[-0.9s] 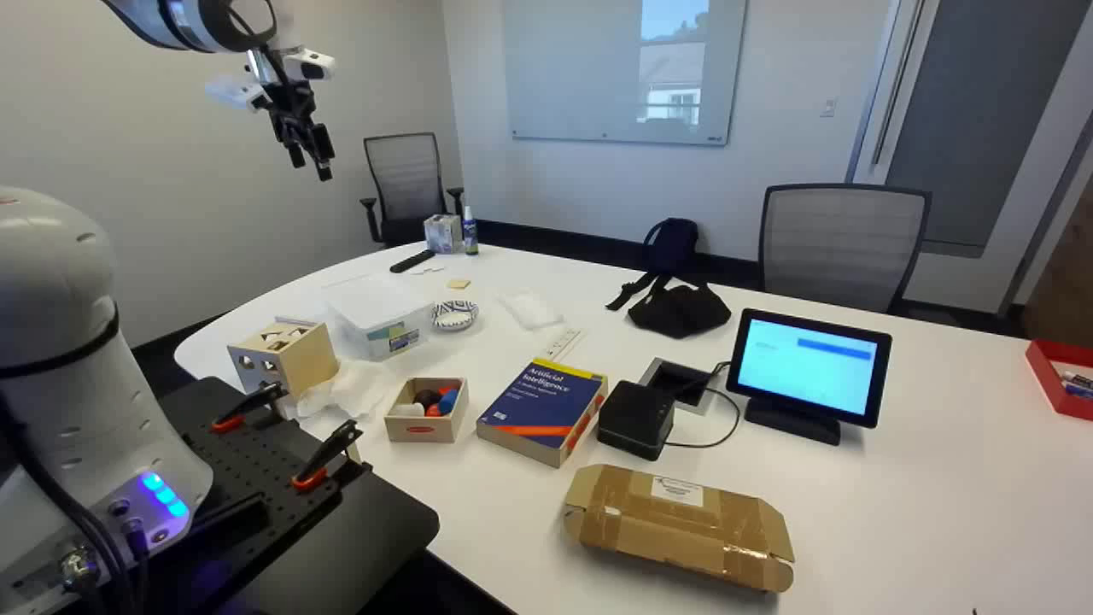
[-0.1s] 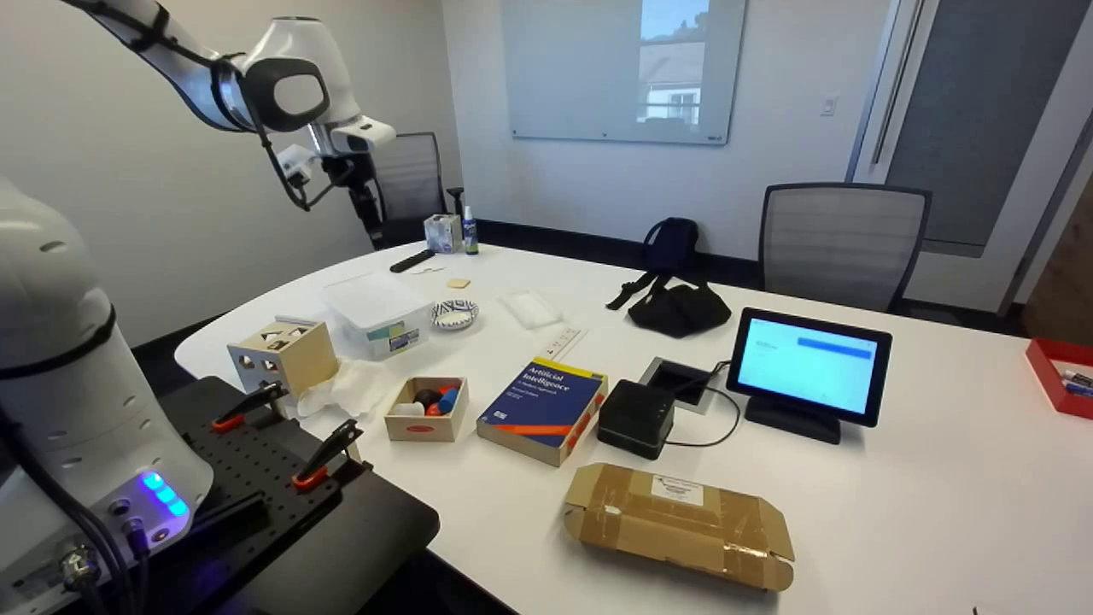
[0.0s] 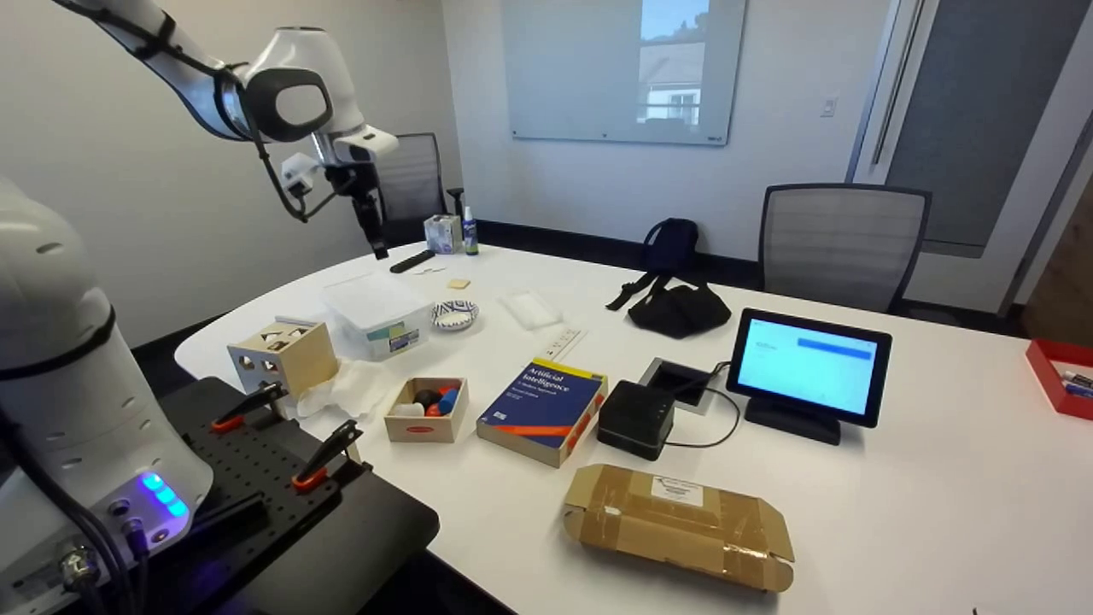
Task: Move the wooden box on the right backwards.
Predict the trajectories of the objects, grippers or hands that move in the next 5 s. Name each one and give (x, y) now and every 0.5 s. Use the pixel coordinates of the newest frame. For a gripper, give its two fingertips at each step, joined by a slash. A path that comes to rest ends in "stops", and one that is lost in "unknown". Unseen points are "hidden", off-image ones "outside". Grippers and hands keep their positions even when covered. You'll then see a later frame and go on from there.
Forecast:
open wooden box with toys: (427, 410) (427, 410) (427, 410) (427, 410) (427, 410) (428, 410) (435, 408) (441, 405) (450, 381) (459, 357) (467, 337)
gripper: (384, 258)/(377, 238) (390, 327)/(400, 303) (394, 384)/(412, 357) (390, 413)/(413, 386) (391, 422)/(413, 395) (401, 429)/(421, 402) (414, 434)/(429, 412) (426, 427)/(430, 420) (432, 408)/(433, 406) (440, 379)/(440, 378) (466, 353)/(466, 351)

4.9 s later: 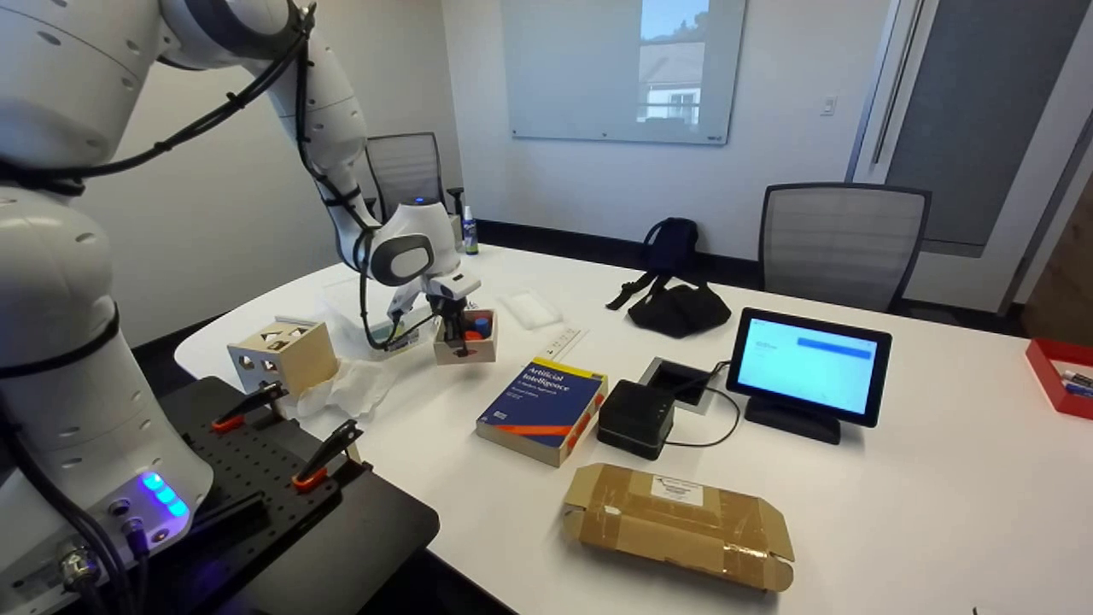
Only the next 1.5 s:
open wooden box with toys: (466, 337) (471, 342) (477, 348) (482, 354)
gripper: (463, 355)/(463, 354) (475, 361)/(475, 359) (482, 368)/(482, 362) (466, 345)/(465, 328)

